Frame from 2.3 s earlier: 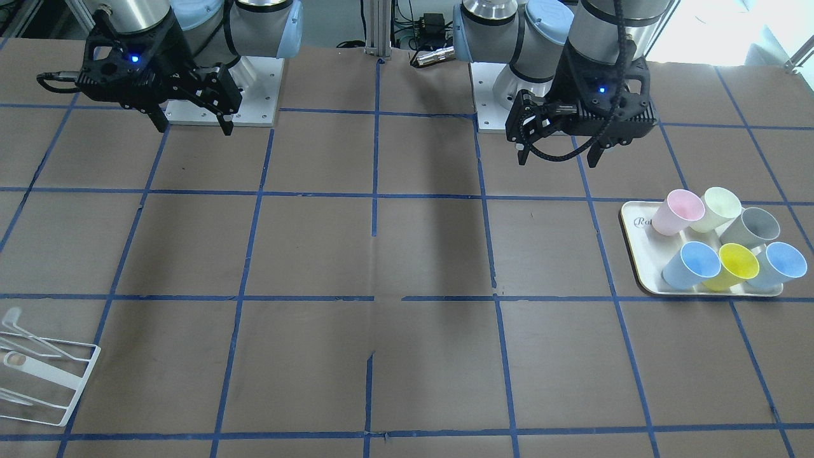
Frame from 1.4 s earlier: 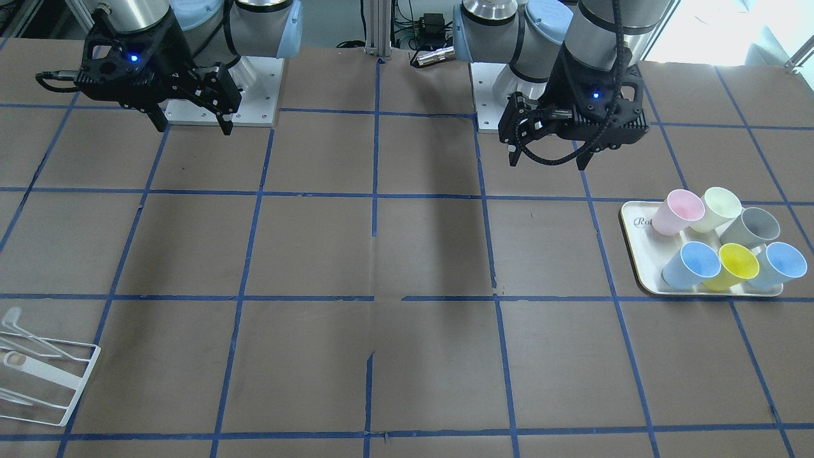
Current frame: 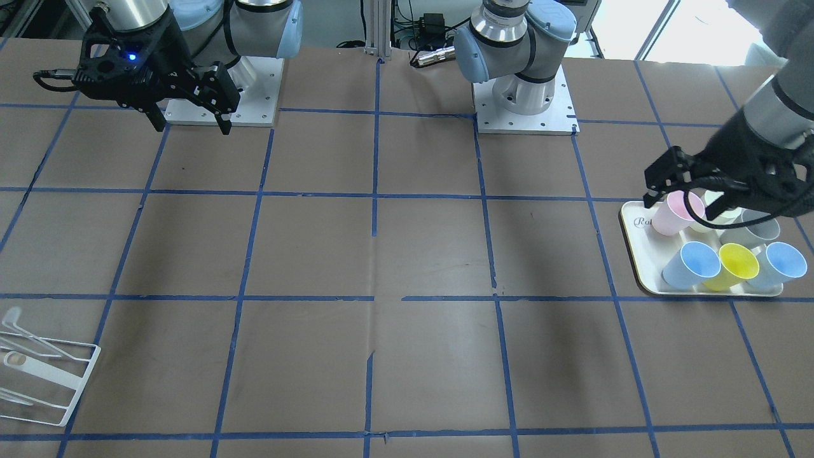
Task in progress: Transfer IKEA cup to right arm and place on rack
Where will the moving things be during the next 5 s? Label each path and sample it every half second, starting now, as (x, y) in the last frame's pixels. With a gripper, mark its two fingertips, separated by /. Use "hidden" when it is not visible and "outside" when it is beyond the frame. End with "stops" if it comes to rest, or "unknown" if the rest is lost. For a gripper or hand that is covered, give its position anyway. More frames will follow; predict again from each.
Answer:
yellow cup: (733, 266) (733, 266) (733, 266) (733, 266) (733, 266) (733, 266) (731, 266) (732, 267) (752, 260) (758, 235) (639, 209)
robot's left gripper: (704, 215)/(647, 204) (792, 276)/(736, 258) outside/(765, 283) (789, 299)/(745, 280) (790, 297)/(745, 280) (775, 286)/(733, 269) (763, 282)/(729, 267) (745, 277)/(744, 276) (774, 276)/(773, 275) (803, 246)/(802, 245) (648, 229)/(648, 228)
robot's right gripper: (225, 132)/(166, 129) (227, 132)/(168, 129) (225, 132)/(165, 130) (223, 136)/(163, 134) (223, 136)/(163, 134) (222, 137)/(163, 134) (224, 137)/(164, 134) (224, 136)/(164, 133) (225, 134)/(165, 132) (276, 118)/(228, 132) (328, 64)/(300, 99)

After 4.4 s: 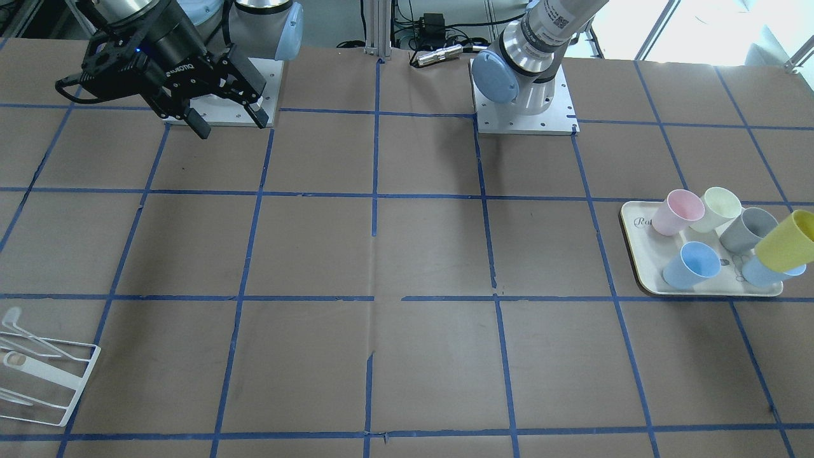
yellow cup: (789, 242) (669, 215) (550, 189) (475, 159) (448, 132) (431, 110) (414, 89) (410, 79) (404, 77) stops
robot's left gripper: (810, 253)/(809, 252) (691, 236)/(691, 235) (551, 208)/(552, 207) (462, 168)/(462, 166) (445, 131)/(445, 129) (439, 117)/(439, 115) (417, 111)/(417, 108) (414, 107)/(414, 104) (408, 104)/(408, 100) (405, 107)/(405, 98) (407, 115)/(407, 84)
robot's right gripper: (263, 125)/(211, 135) (318, 76)/(286, 107) (342, 43)/(335, 83) (341, 41)/(347, 79) (335, 68)/(345, 105) (338, 78)/(347, 119) (360, 72)/(364, 113) (370, 66)/(373, 105) (379, 59)/(380, 96) (384, 63)/(385, 91) (385, 63)/(386, 89)

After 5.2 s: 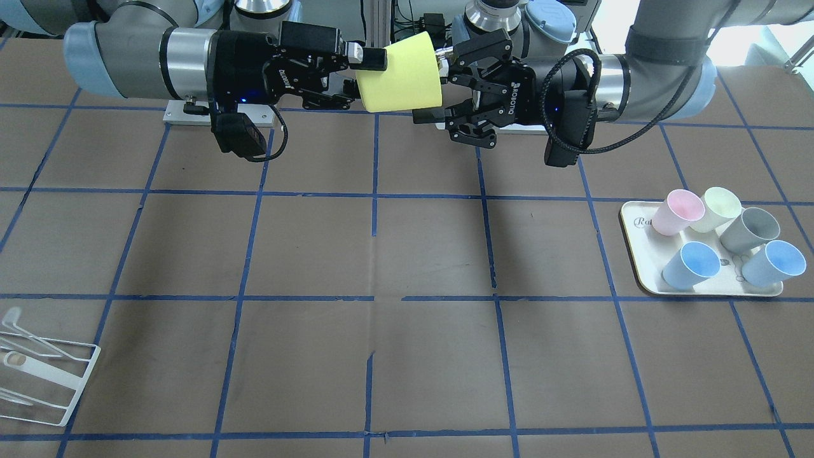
yellow cup: (399, 75) (396, 62) (374, 85) (349, 116) (324, 160) (242, 181) (154, 200) (102, 234) (50, 270) (22, 293) (16, 304)
robot's left gripper: (410, 113)/(410, 80) (435, 111)/(437, 74) (489, 104)/(496, 68) (538, 127)/(546, 103) (539, 184)/(541, 165) (553, 232)/(530, 227) (580, 262)/(534, 264) (601, 218)/(531, 217) (609, 207)/(544, 207) (611, 213)/(546, 214) (605, 204)/(540, 204)
robot's right gripper: (383, 64)/(384, 89) (378, 52)/(381, 79) (359, 54)/(365, 82) (339, 109)/(337, 130) (304, 160)/(286, 166) (232, 187)/(201, 185) (142, 194)/(99, 188) (73, 228)/(25, 223) (50, 265)/(1, 260) (27, 283)/outside (18, 292)/outside

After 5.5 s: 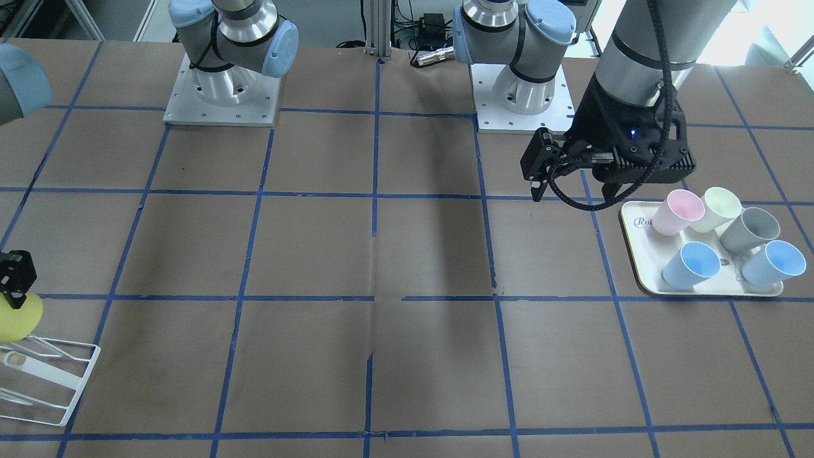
yellow cup: (10, 316) (17, 321) (24, 326) (28, 325) (32, 323) stops
robot's left gripper: (602, 196)/(537, 196) (611, 191)/(546, 193) (607, 192)/(543, 193) (610, 194)/(545, 195) (611, 198)/(546, 199) (616, 200)/(550, 201) (617, 198)/(551, 199) (617, 198)/(551, 200) (622, 202)/(555, 203) (623, 207)/(557, 209) (623, 210)/(556, 212)
robot's right gripper: (20, 305)/outside (25, 309)/outside (36, 315)/outside (42, 317)/outside (48, 315)/outside (53, 277)/outside (105, 172)/(45, 169) (170, 129)/(111, 125) (214, 117)/(155, 113) (228, 122)/(170, 119) (223, 117)/(164, 114)

